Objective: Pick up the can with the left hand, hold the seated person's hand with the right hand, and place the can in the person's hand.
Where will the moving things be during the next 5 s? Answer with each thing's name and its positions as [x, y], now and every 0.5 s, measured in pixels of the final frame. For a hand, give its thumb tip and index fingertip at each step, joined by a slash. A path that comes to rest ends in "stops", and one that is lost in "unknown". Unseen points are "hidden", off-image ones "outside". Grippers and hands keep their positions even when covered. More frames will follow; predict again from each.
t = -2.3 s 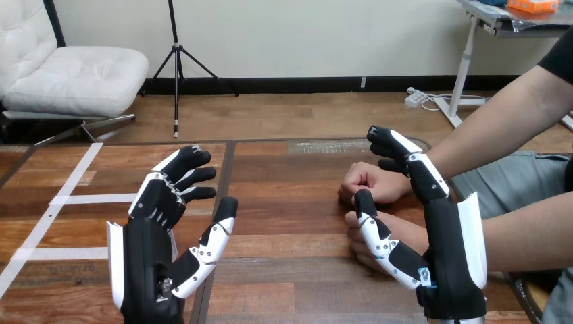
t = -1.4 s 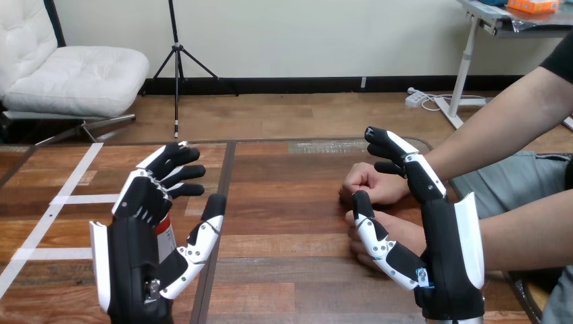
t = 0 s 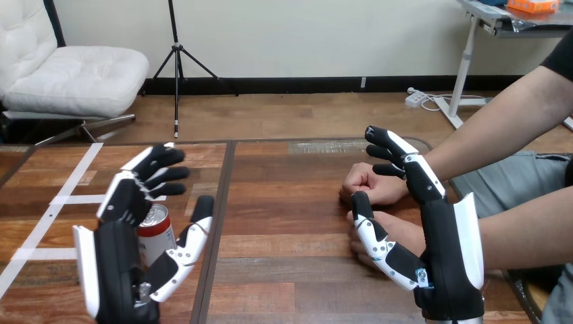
left robot hand: [207, 198]/[183, 155] [196, 201]/[148, 145] [197, 205]/[112, 133] [198, 206]/[95, 131] [196, 209]/[91, 136] [197, 212]/[102, 143] [195, 209]/[118, 144] [196, 209]/[125, 147] [194, 212]/[127, 154] [190, 218]/[125, 161] [189, 220]/[125, 164]

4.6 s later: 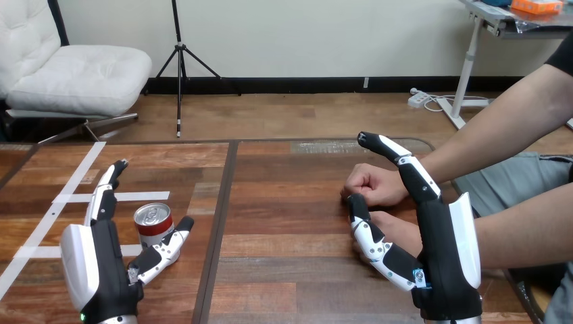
left robot hand: [189, 219]/[124, 163] [190, 221]/[126, 164] [191, 221]/[129, 164] [192, 222]/[131, 166] [194, 226]/[138, 170] [196, 223]/[141, 168] [197, 219]/[144, 165] [199, 215]/[147, 163] [196, 221]/[145, 169] [190, 223]/[138, 172] [190, 221]/[139, 170]

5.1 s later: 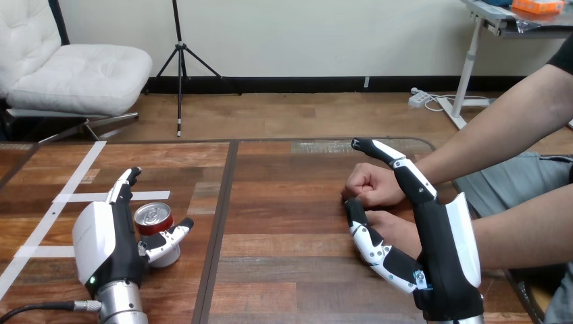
left robot hand: [190, 221]/[139, 170] [189, 223]/[141, 173] [191, 221]/[147, 174] [193, 228]/[155, 180] [191, 235]/[158, 187] [189, 240]/[159, 191] [190, 238]/[163, 192] [193, 225]/[169, 189] [195, 210]/[171, 181] [196, 205]/[172, 178] [197, 201]/[173, 175]
right robot hand: [351, 200]/[354, 143] [351, 201]/[354, 144] [350, 202]/[352, 145] [349, 205]/[349, 149] [349, 208]/[348, 154] stops

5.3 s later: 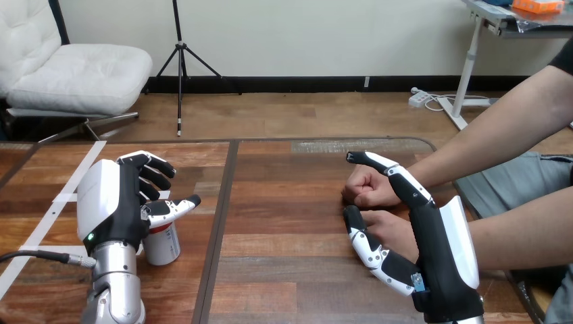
red and white drink can: [158, 234] [158, 233] [158, 232] [154, 238] [148, 245] [147, 248] [146, 250] [146, 252] [147, 256] stops
left robot hand: [198, 199]/[174, 174] [199, 204]/[176, 172] [194, 233]/[175, 178] [191, 251]/[175, 192] [187, 266]/[175, 206] [186, 268]/[175, 210] [186, 268]/[174, 212] [185, 268]/[173, 213] [185, 269]/[173, 217] stops

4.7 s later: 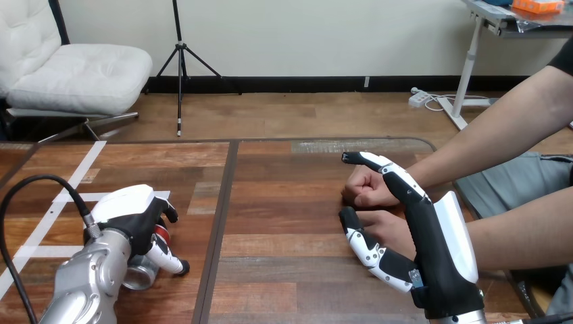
red and white drink can: [146, 257] [147, 261] [146, 261] [145, 261] [145, 261] [145, 261] [143, 261] [135, 261] [127, 259] [118, 258] [106, 258]
left robot hand: [185, 269]/[174, 218] [185, 269]/[174, 218] [185, 269]/[174, 218] [185, 269]/[174, 218] [185, 269]/[174, 218] [185, 269]/[174, 218] [185, 268]/[173, 210] [185, 265]/[169, 198] [166, 260]/[137, 192] [146, 259]/[100, 197] [147, 273]/[93, 219]
right robot hand: [346, 209]/[343, 158] [346, 209]/[343, 158] [346, 209]/[343, 158] [346, 209]/[343, 158] [345, 209]/[342, 158] [343, 209]/[341, 160] [341, 211]/[338, 161] [335, 215]/[332, 164] [333, 217]/[330, 167] [329, 224]/[324, 174] [329, 224]/[325, 174]

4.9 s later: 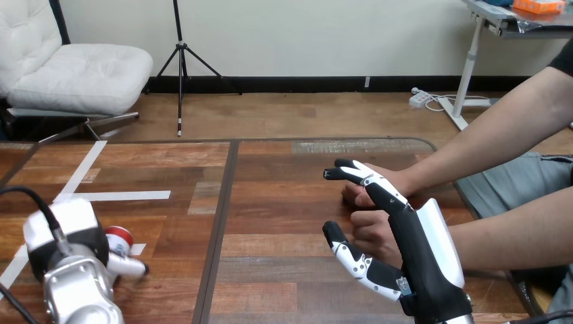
left robot hand: [147, 269]/[93, 215] [150, 282]/[92, 230] [152, 281]/[97, 227] [153, 274]/[103, 221] [150, 264]/[116, 222] [147, 256]/[124, 221] [146, 250]/[123, 217] [147, 249]/[124, 216] [147, 249]/[124, 216] [143, 258]/[121, 221] [136, 272]/[116, 230]
right robot hand: [329, 224]/[325, 174] [330, 224]/[326, 176] [334, 225]/[329, 176] [336, 225]/[333, 176] [339, 225]/[336, 176] stops

